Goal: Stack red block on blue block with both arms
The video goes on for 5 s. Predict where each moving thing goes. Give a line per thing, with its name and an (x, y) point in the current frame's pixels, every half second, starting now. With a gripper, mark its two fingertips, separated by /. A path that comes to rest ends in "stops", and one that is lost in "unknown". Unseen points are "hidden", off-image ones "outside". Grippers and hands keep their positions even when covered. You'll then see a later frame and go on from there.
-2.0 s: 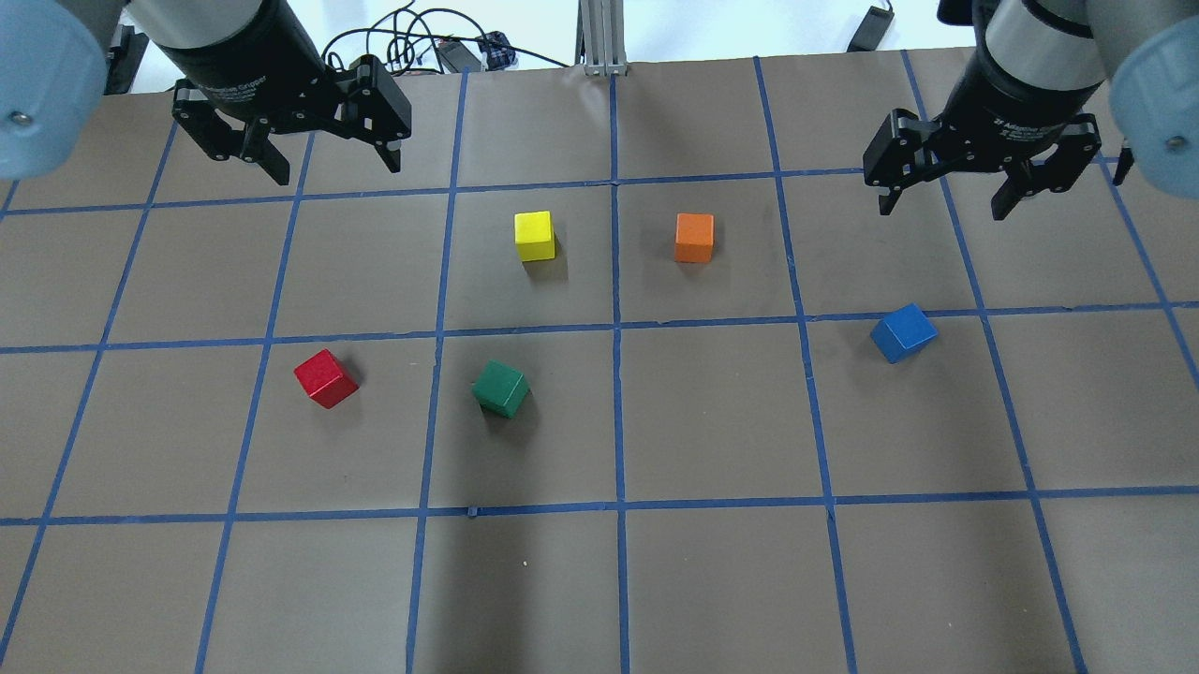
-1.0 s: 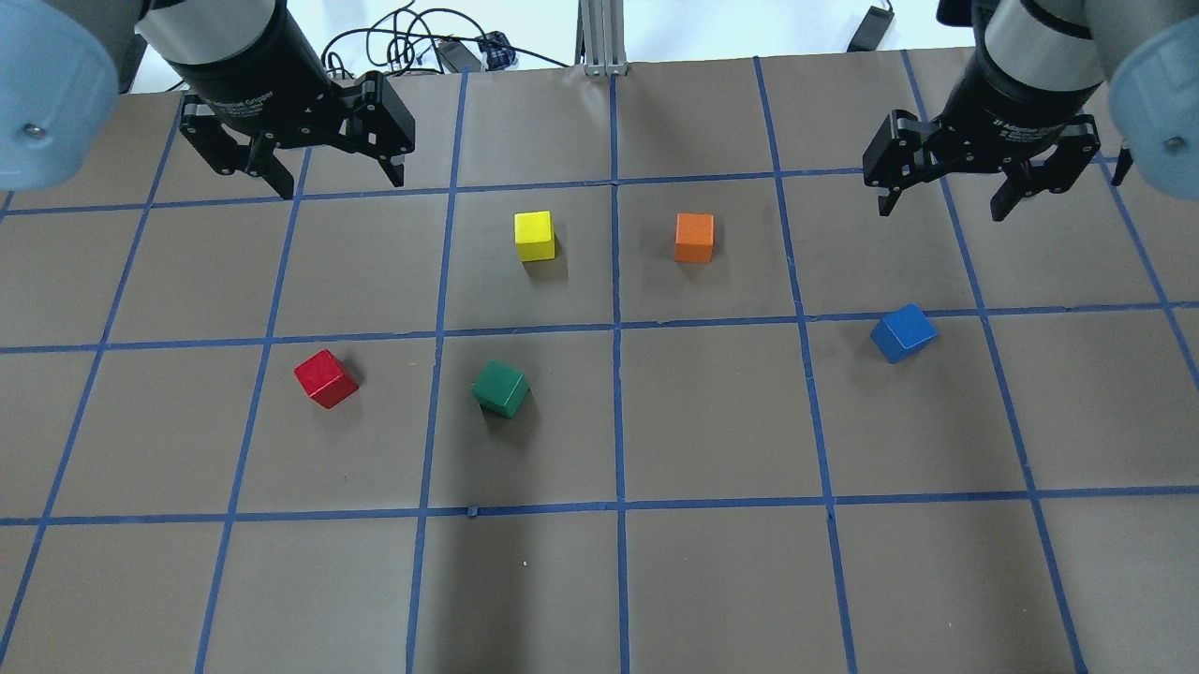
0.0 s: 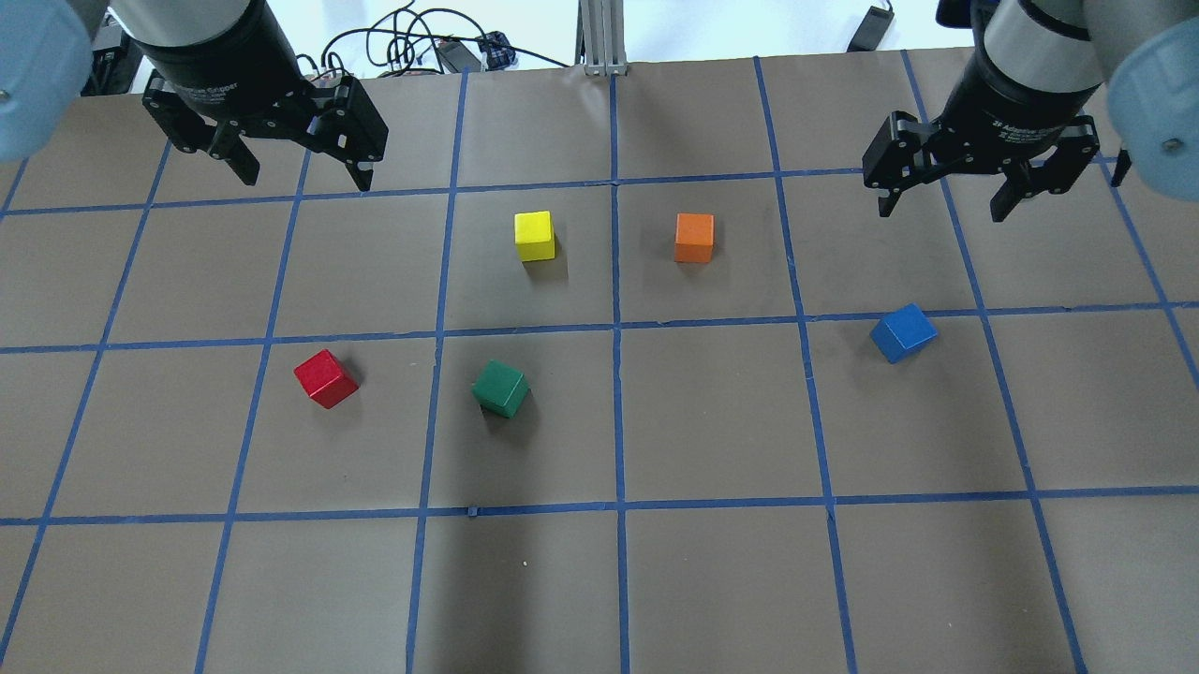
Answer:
red block: (326, 378) (326, 378) (326, 378) (326, 378) (326, 378) (326, 378) (325, 378) (321, 366) (317, 292) (435, 292) (554, 292)
robot's left gripper: (262, 178)/(366, 182) (275, 210)/(374, 209) (245, 261)/(331, 258) (267, 300)/(340, 307) (279, 328)/(339, 346) (294, 341)/(346, 365) (306, 365)/(355, 388) (304, 362)/(336, 378) (302, 286)/(337, 296) (415, 240)/(454, 240) (548, 279)/(589, 276)
robot's right gripper: (885, 206)/(989, 211) (885, 209)/(988, 213) (885, 208)/(988, 211) (887, 204)/(990, 207) (887, 205)/(989, 209) (888, 201)/(991, 204) (895, 200)/(998, 202) (898, 199)/(1002, 200) (899, 197)/(1003, 197) (907, 201)/(1012, 200) (907, 195)/(1014, 194)

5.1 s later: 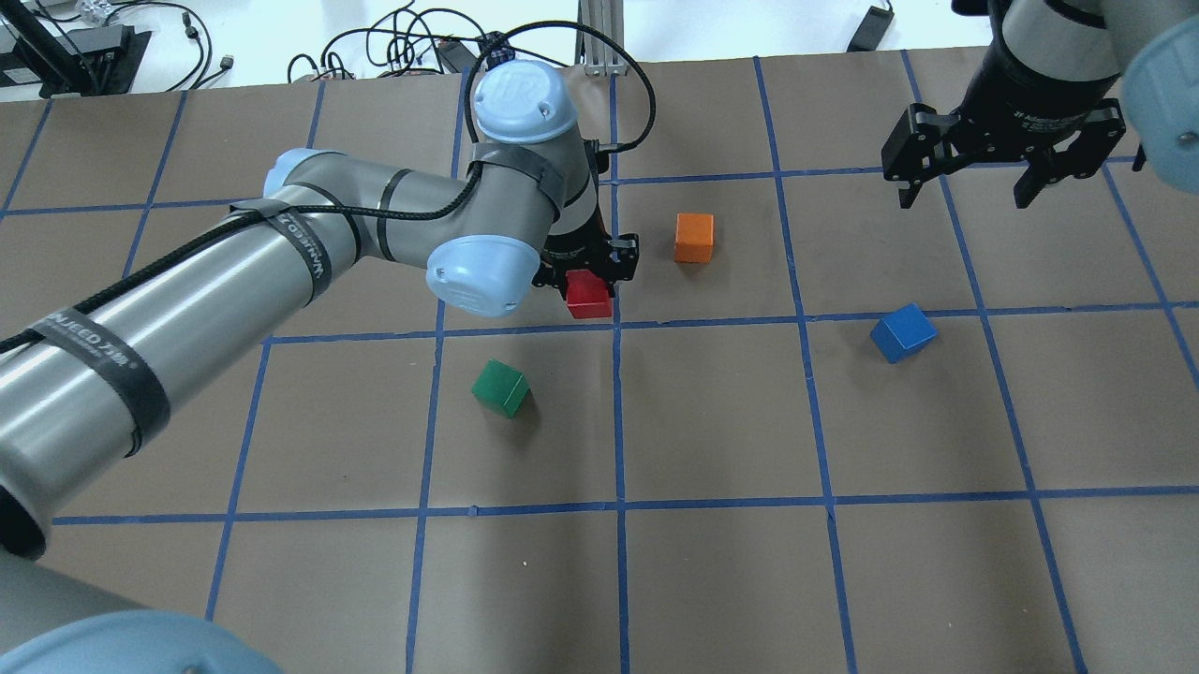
red block: (588, 292) (605, 303) (622, 315) stops
robot's left gripper: (568, 292)/(608, 289) (595, 318)/(634, 316) (545, 248)/(613, 243) (418, 177)/(502, 175) (276, 189)/(374, 186) (277, 226)/(373, 222) (269, 197)/(365, 192) (256, 141)/(354, 136) (251, 122)/(350, 116) stops
robot's right gripper: (906, 198)/(1012, 197) (906, 202)/(1011, 201) (904, 202)/(1010, 201) (904, 199)/(1009, 199) (897, 209)/(1001, 208) (833, 238)/(929, 235) (725, 253)/(806, 239) (640, 275)/(709, 259) (600, 313)/(664, 297) (588, 324)/(651, 308) (595, 329)/(649, 315)

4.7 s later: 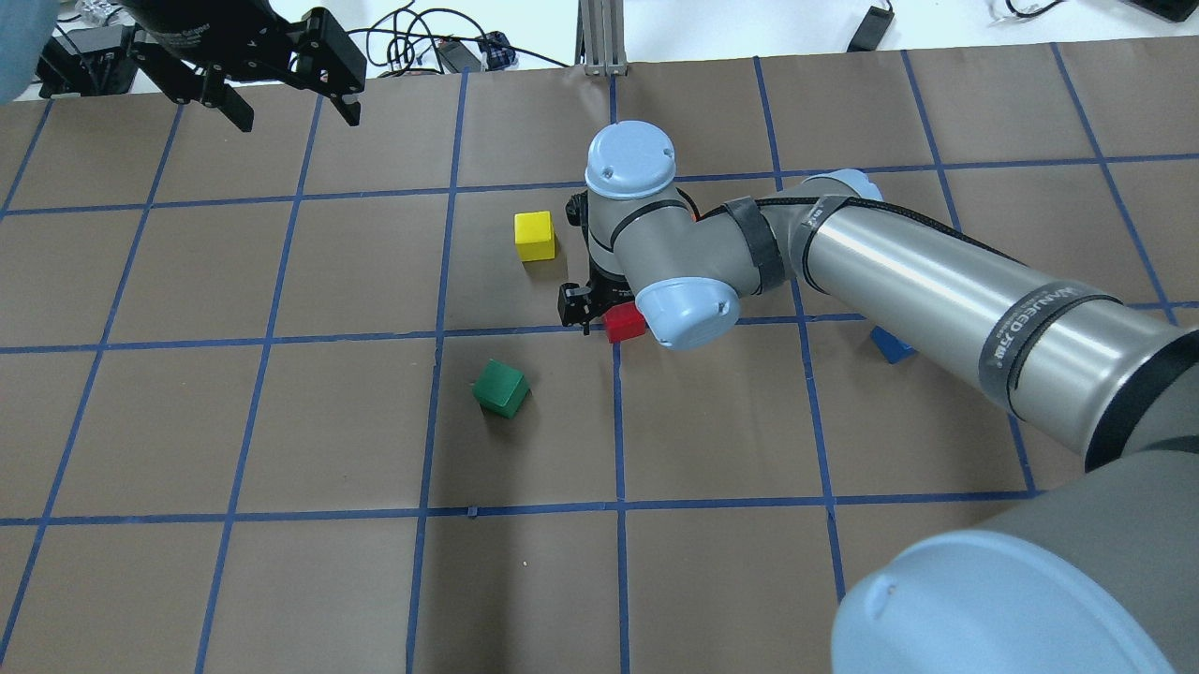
red block: (624, 316) (626, 314) (652, 283) (814, 253) (914, 283) (952, 303) (939, 303) (930, 302) (926, 300) stops
robot's right gripper: (590, 327)/(652, 312) (602, 328)/(642, 317) (639, 291)/(679, 282) (791, 255)/(838, 254) (892, 284)/(939, 280) (937, 309)/(979, 300) (920, 311)/(960, 302) (916, 312)/(955, 300) (914, 308)/(952, 296) (903, 308)/(941, 297) (905, 310)/(942, 299)

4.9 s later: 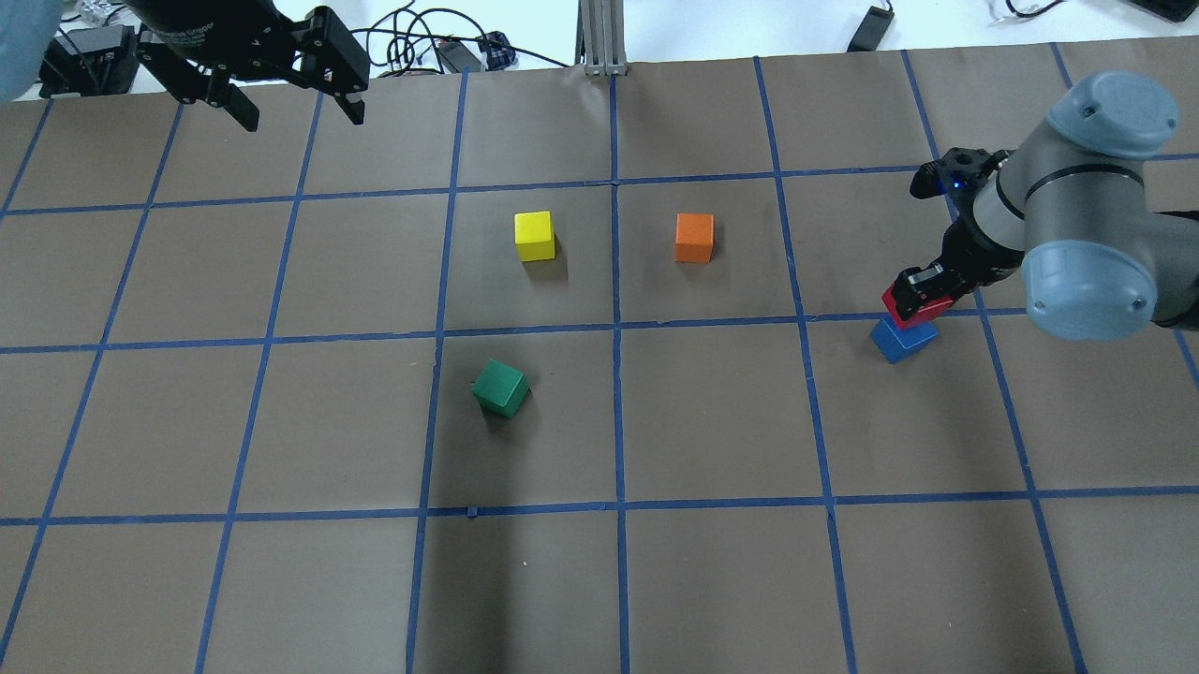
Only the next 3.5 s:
robot's right gripper: (904, 310)/(942, 298) (906, 311)/(943, 300) (905, 314)/(944, 303) (903, 316)/(956, 300) (922, 305)/(993, 287) (949, 256)/(1042, 261) (881, 238)/(982, 252) (843, 256)/(944, 271)

